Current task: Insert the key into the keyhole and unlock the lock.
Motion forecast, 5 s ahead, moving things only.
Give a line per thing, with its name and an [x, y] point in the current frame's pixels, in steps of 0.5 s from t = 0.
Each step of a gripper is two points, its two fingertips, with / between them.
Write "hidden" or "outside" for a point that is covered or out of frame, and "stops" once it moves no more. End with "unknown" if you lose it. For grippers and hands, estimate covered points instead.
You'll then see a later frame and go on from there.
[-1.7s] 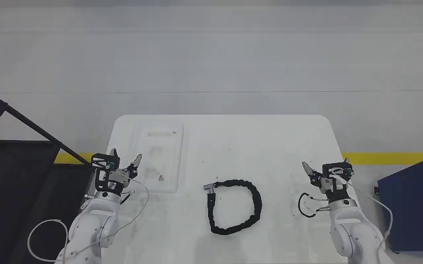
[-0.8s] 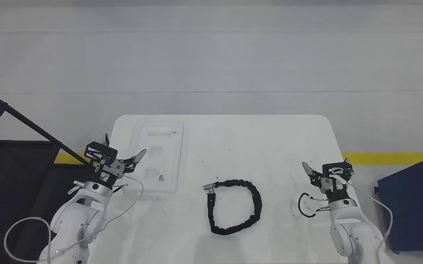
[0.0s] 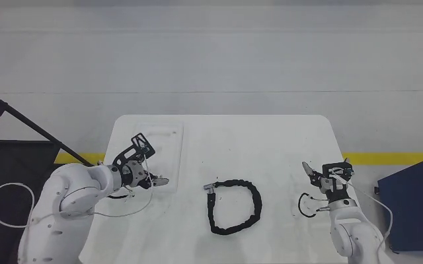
robot's left gripper: [147, 152]/[169, 183] [141, 161]/[173, 176] [140, 174]/[173, 182] [149, 173]/[179, 178] [155, 179]/[170, 182] [156, 179]/[167, 181] [159, 179]/[165, 181] [159, 177]/[159, 177] [149, 172]/[150, 172] [165, 178]/[165, 178] [159, 176]/[159, 176]

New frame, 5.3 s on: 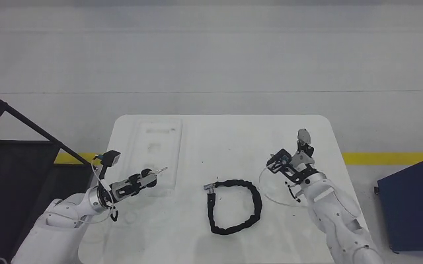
black sleeved chain lock: [233, 206] [233, 206] [233, 206] [233, 206] [233, 206] [233, 205] [233, 202] [232, 200] [235, 199] [240, 199] [241, 199]
robot's right gripper: [271, 155]/[302, 129] [250, 158]/[267, 127] [242, 166]/[257, 131] [233, 191]/[224, 154] [226, 191]/[220, 172] [223, 192]/[217, 175] [218, 190]/[215, 179] [214, 177]/[213, 176] [221, 174]/[221, 173] [235, 176]/[235, 176] [238, 178]/[238, 175]

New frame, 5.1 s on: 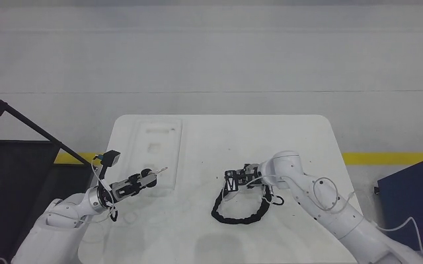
small metal key: [159, 171] [159, 171] [159, 171] [159, 171] [159, 171] [159, 171] [160, 171] [163, 172] [165, 173] [181, 178] [193, 181]
black sleeved chain lock: [241, 199] [242, 199] [240, 183] [251, 156] [242, 178] [231, 201] [225, 212] [228, 204] [230, 196] stops
robot's left gripper: [157, 175]/[157, 175] [157, 175]/[157, 175] [157, 175]/[157, 175] [157, 175]/[157, 175] [157, 175]/[157, 175] [157, 175]/[157, 175] [157, 175]/[157, 175] [157, 175]/[157, 175] [157, 175]/[157, 175] [185, 184]/[185, 184] [189, 185]/[189, 185]
robot's right gripper: [238, 178]/[238, 175] [240, 177]/[240, 175] [233, 156]/[233, 155] [247, 144]/[247, 144] [240, 155]/[240, 155] [225, 201]/[225, 199] [220, 175]/[219, 173] [226, 169]/[226, 168] [234, 171]/[234, 170] stops

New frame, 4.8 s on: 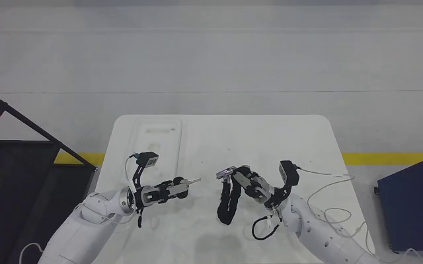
small metal key: [193, 181] [193, 181] [194, 181] [198, 180] [200, 179] [202, 177] [203, 175] stops
robot's left gripper: [189, 185]/[189, 185] [189, 185]/[189, 185] [189, 185]/[189, 185] [193, 184]/[193, 184] [197, 184]/[197, 184] [197, 182]/[197, 182] [200, 179]/[200, 179] stops
robot's right gripper: [234, 171]/[234, 170] [235, 164]/[234, 164] [230, 163]/[230, 163] stops

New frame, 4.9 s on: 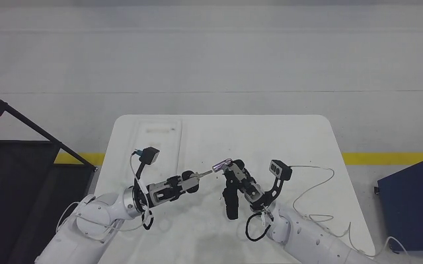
small metal key: [204, 174] [203, 172] [233, 208] [239, 205] stops
black sleeved chain lock: [231, 187] [231, 187] [232, 186] [237, 183] [237, 183] [240, 181] stops
robot's left gripper: [200, 179]/[200, 179] [199, 177]/[199, 177] [228, 212]/[228, 212] [237, 210]/[237, 211] stops
robot's right gripper: [230, 163]/[230, 163] [230, 163]/[230, 163] [230, 161]/[229, 161] [236, 159]/[236, 158] [236, 159]/[236, 158] [241, 156]/[241, 155] stops

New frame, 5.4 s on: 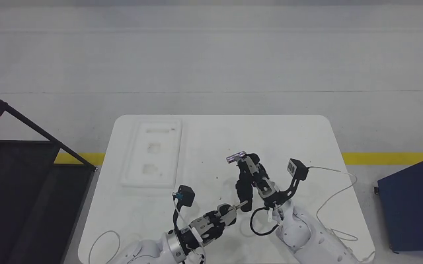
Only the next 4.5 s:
small metal key: [239, 205] [239, 205] [239, 205] [239, 205] [239, 205] [239, 205] [239, 205] [238, 205] [235, 200] [218, 191]
robot's left gripper: [237, 210]/[237, 211] [237, 210]/[237, 211] [237, 210]/[237, 211] [237, 210]/[237, 211] [237, 210]/[237, 211] [237, 210]/[237, 211] [237, 210]/[237, 211] [236, 211]/[237, 211] [235, 208]/[235, 208] [214, 190]/[214, 190]

